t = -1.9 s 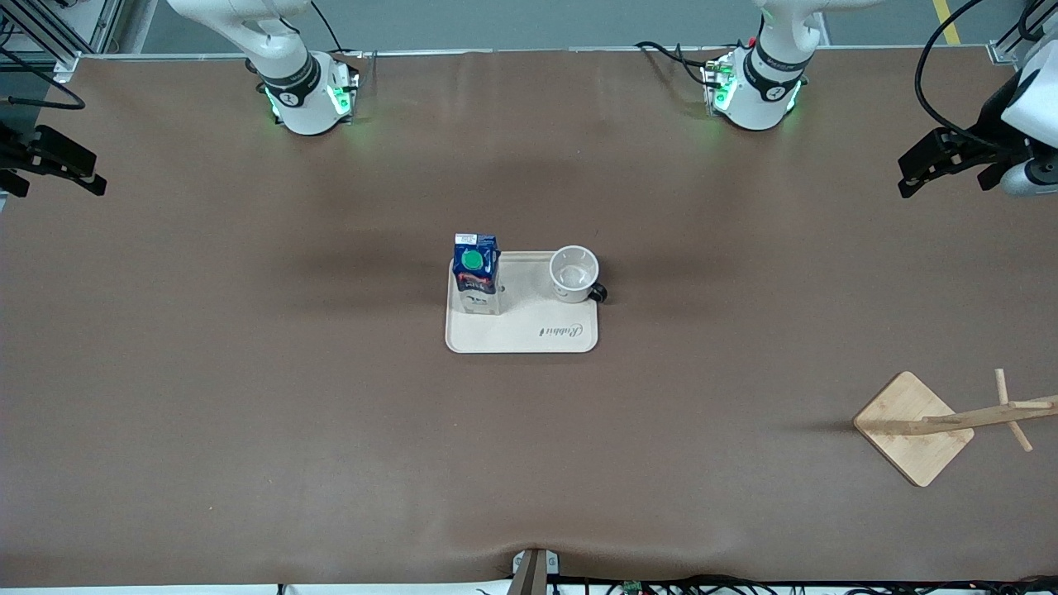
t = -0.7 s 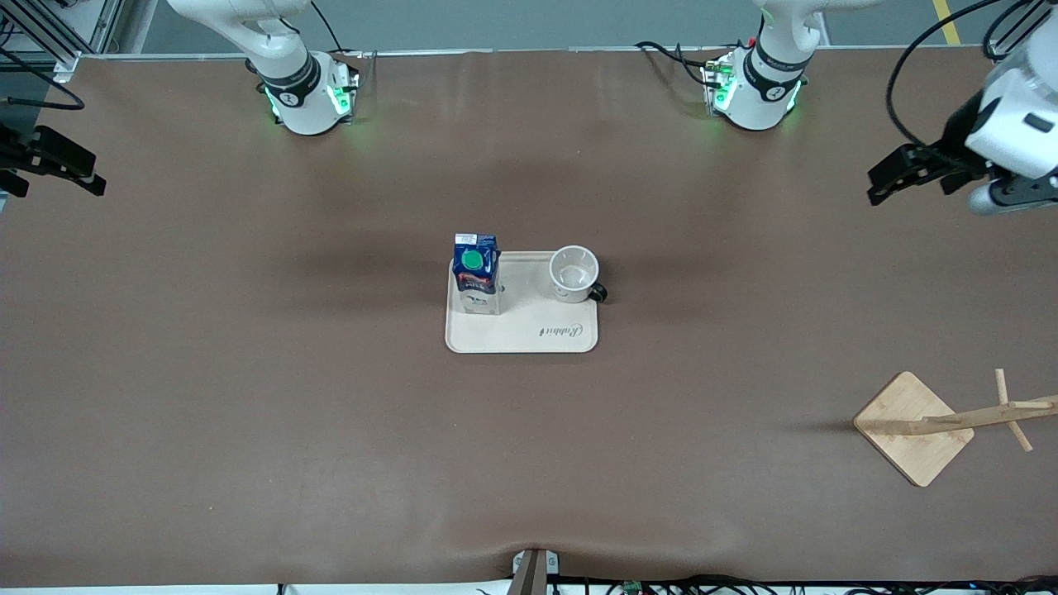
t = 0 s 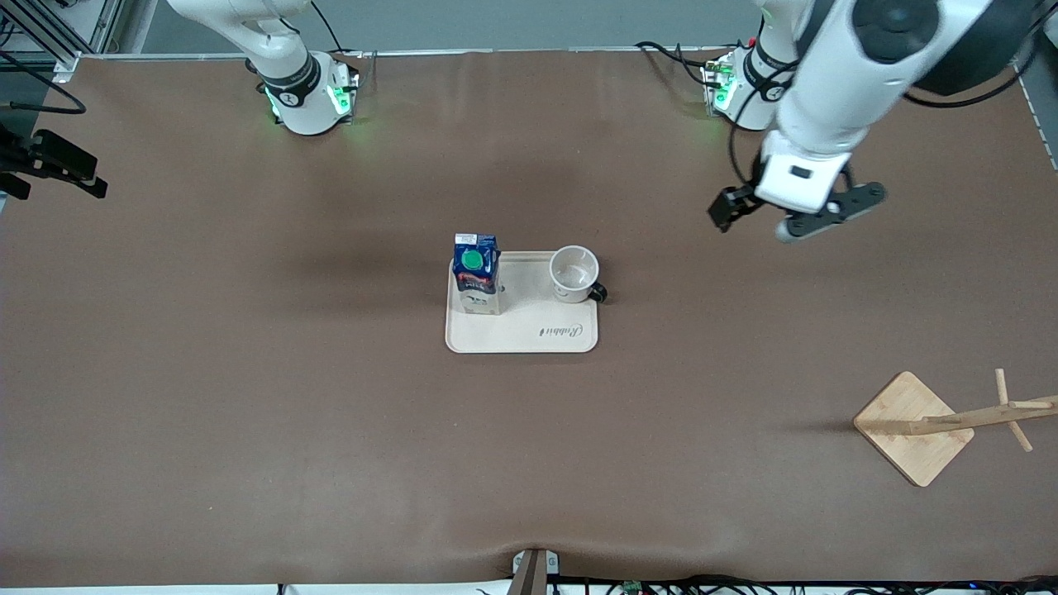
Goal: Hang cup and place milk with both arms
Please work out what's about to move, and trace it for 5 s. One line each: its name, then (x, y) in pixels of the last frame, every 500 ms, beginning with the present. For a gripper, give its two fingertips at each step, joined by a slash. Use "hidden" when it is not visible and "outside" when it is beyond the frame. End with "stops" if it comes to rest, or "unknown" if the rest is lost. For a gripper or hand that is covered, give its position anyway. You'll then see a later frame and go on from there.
white smiley mug: (575, 274) (575, 274) (575, 274) (575, 274) (570, 279) (572, 292) (611, 306) (698, 324) (807, 342) (947, 352) (964, 365)
robot's left gripper: (721, 226)/(773, 204) (635, 235)/(677, 210) (592, 249)/(621, 223) (580, 261)/(600, 240) (579, 260)/(586, 252) (578, 269)/(580, 267) (617, 279)/(619, 277) (715, 308)/(718, 306) (836, 328)/(840, 327) (977, 335)/(981, 334) (995, 347)/(999, 345)
robot's right gripper: (30, 193)/(102, 191) (30, 193)/(101, 192) (30, 193)/(102, 192) (31, 194)/(102, 193) (32, 195)/(103, 194) (33, 196)/(104, 195) (34, 196)/(105, 195) (36, 200)/(107, 198) (45, 210)/(114, 209) (56, 242)/(124, 240) (108, 276)/(168, 275)

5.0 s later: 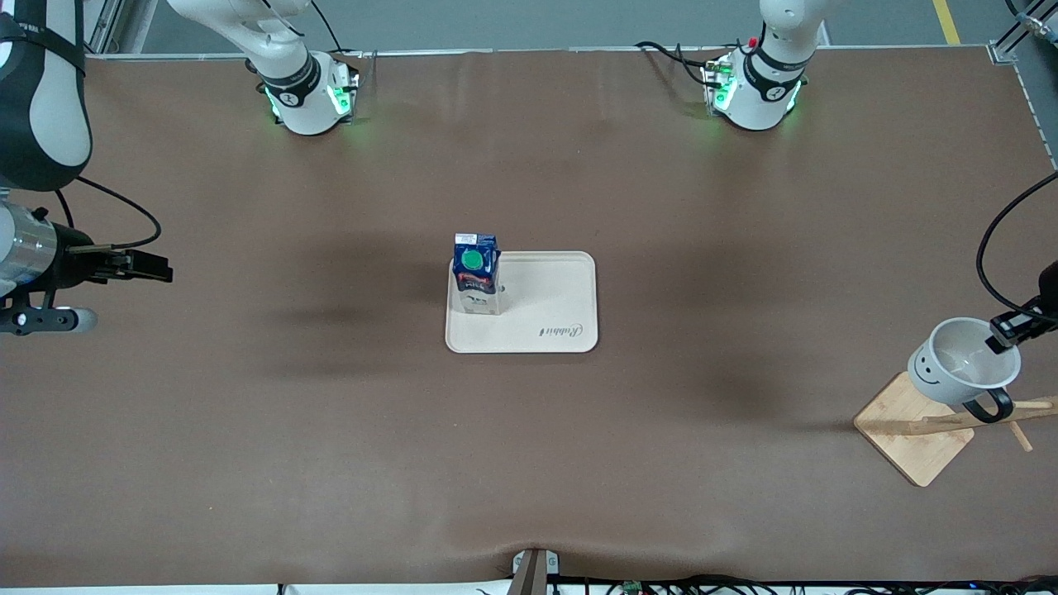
white smiley mug: (964, 365) (971, 371) (979, 373) (985, 371) (982, 372) (985, 392) (992, 416) (993, 425) (990, 411) (988, 401) (988, 411)
blue and white milk carton: (478, 274) (478, 274) (478, 274) (478, 274) (478, 274) (478, 274) (479, 274) (434, 272) (317, 268) (231, 269) (217, 268)
robot's left gripper: (995, 347)/(999, 345) (1007, 353)/(1010, 351) (1007, 354)/(1010, 353) (1015, 352)/(1018, 350) (1010, 353)/(1013, 351) (998, 359)/(1020, 346) (999, 358)/(1044, 336) (1013, 327)/outside (972, 297)/(1040, 284) (929, 274)/(1002, 266) (893, 248)/(966, 240)
robot's right gripper: (108, 276)/(168, 275) (206, 261)/(262, 263) (354, 249)/(409, 255) (421, 256)/(472, 262) (444, 259)/(493, 263) (456, 259)/(504, 262) (460, 259)/(496, 262) (425, 249)/(461, 256) (275, 248)/(313, 257) (175, 258)/(207, 259) (179, 259)/(208, 258)

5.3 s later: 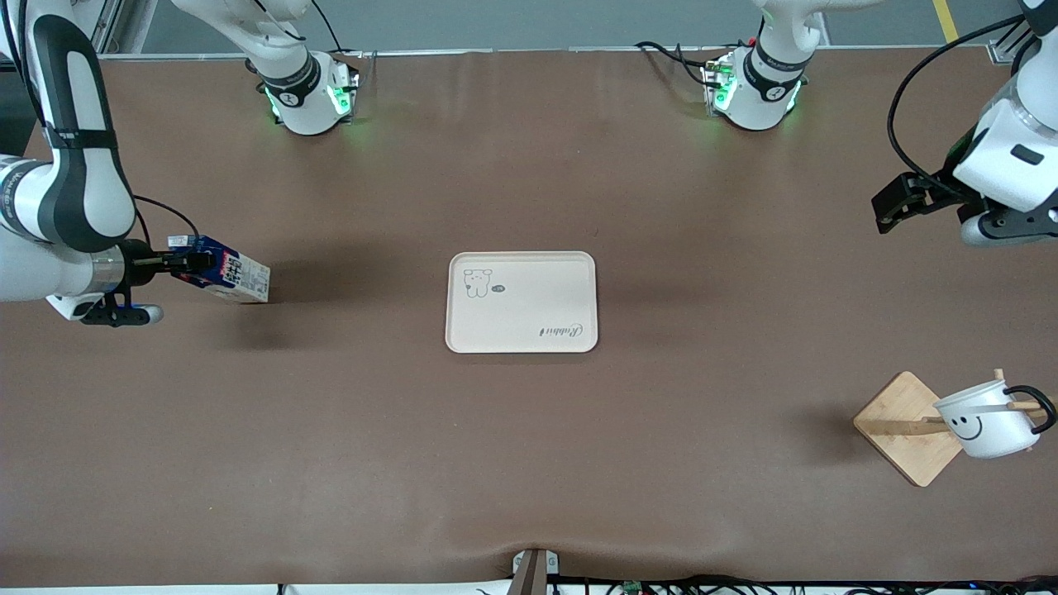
robot's left gripper: (883, 228)/(957, 219) (885, 203)/(957, 197) (891, 198)/(962, 191) (895, 193)/(964, 187) (893, 188)/(962, 182) (897, 184)/(966, 178) stops
robot's right gripper: (182, 260)/(211, 259) (182, 258)/(209, 258) (173, 258)/(213, 259) (158, 255)/(200, 256) (141, 251)/(186, 248) (72, 254)/(132, 245) (36, 240)/(105, 227) (43, 217)/(114, 197) (40, 201)/(110, 182) (27, 200)/(98, 182) (46, 193)/(110, 182)

